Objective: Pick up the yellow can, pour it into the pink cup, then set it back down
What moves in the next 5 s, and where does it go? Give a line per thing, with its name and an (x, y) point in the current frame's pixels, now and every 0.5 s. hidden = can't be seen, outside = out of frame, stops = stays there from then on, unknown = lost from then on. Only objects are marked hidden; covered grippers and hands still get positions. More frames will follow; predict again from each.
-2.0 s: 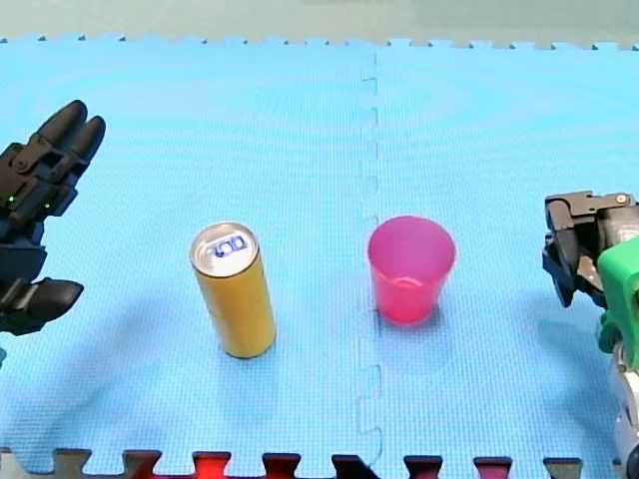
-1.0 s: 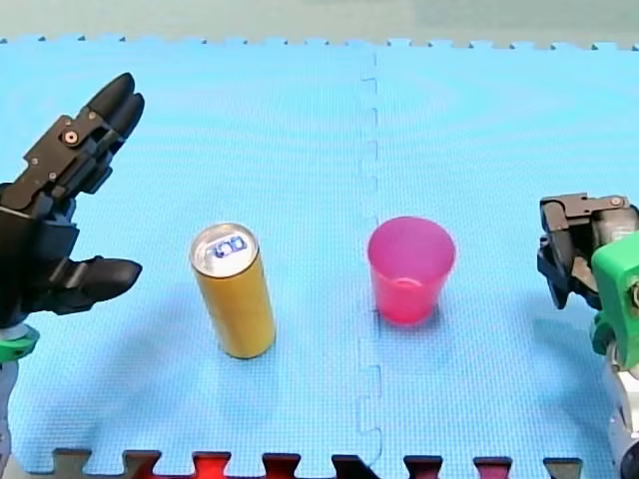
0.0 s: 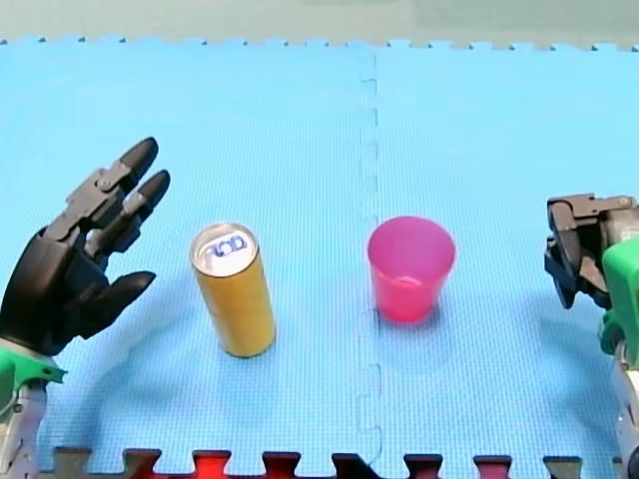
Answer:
robot's left hand: (156, 214) (166, 243) (183, 266) (194, 270) (196, 267) (201, 276) (205, 275) (206, 276) (212, 280) (223, 294) (225, 298)
robot's right hand: (554, 277) (561, 278) (565, 277) (567, 281) stops

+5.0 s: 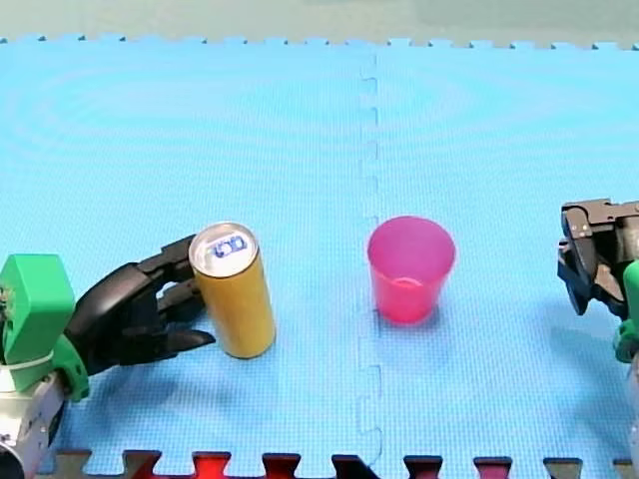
yellow can: (236, 291) (236, 291) (240, 291) (254, 282) (248, 270) (219, 214) (247, 166) (272, 166) (296, 156) (313, 157) (339, 162)
robot's left hand: (225, 297) (244, 287) (261, 290) (282, 289) (272, 282) (248, 238) (265, 172) (282, 186) (304, 165) (311, 163) (330, 164)
robot's right hand: (568, 282) (566, 282) (561, 284) (555, 284) (556, 284) (551, 284) (544, 282) (539, 281) (536, 282) (532, 283) (529, 284)

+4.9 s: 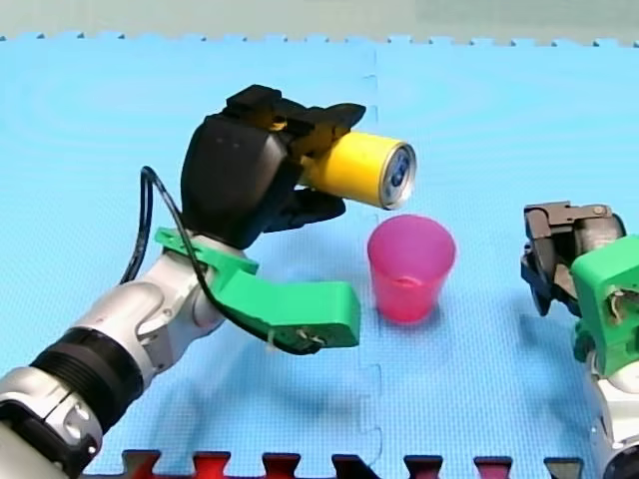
yellow can: (337, 163) (347, 158) (336, 144) (333, 144) (335, 145) (335, 145) (333, 142) (327, 136) (324, 152) (303, 183) (221, 199)
robot's left hand: (330, 166) (334, 162) (318, 147) (314, 147) (315, 148) (316, 147) (315, 146) (309, 136) (331, 161) (325, 196) (254, 207)

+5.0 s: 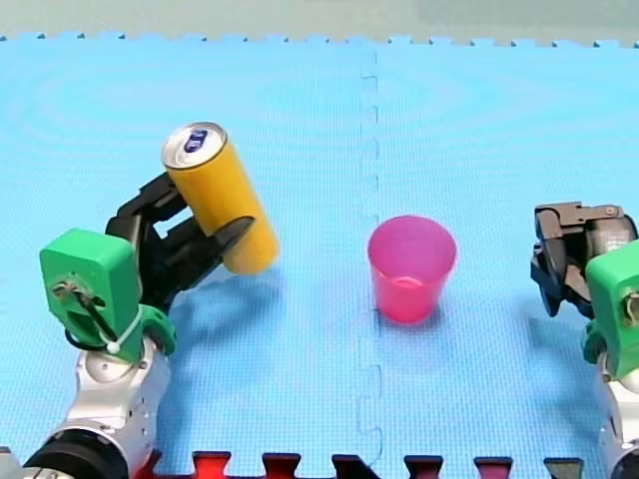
yellow can: (221, 199) (214, 212) (224, 215) (242, 239) (249, 254) stops
robot's left hand: (254, 207) (243, 219) (251, 223) (269, 251) (270, 266) (268, 271) (264, 274) (238, 279) (248, 275) (229, 252) (187, 229)
robot's right hand: (539, 284) (550, 283) (554, 286) (559, 286) (563, 286) (566, 286) (565, 287) (564, 285) (559, 287) (558, 289) (567, 284)

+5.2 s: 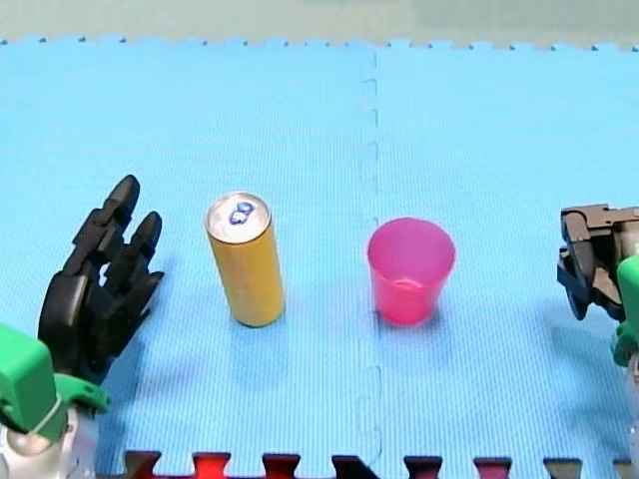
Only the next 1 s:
robot's left hand: (164, 236) (149, 239) (155, 241)

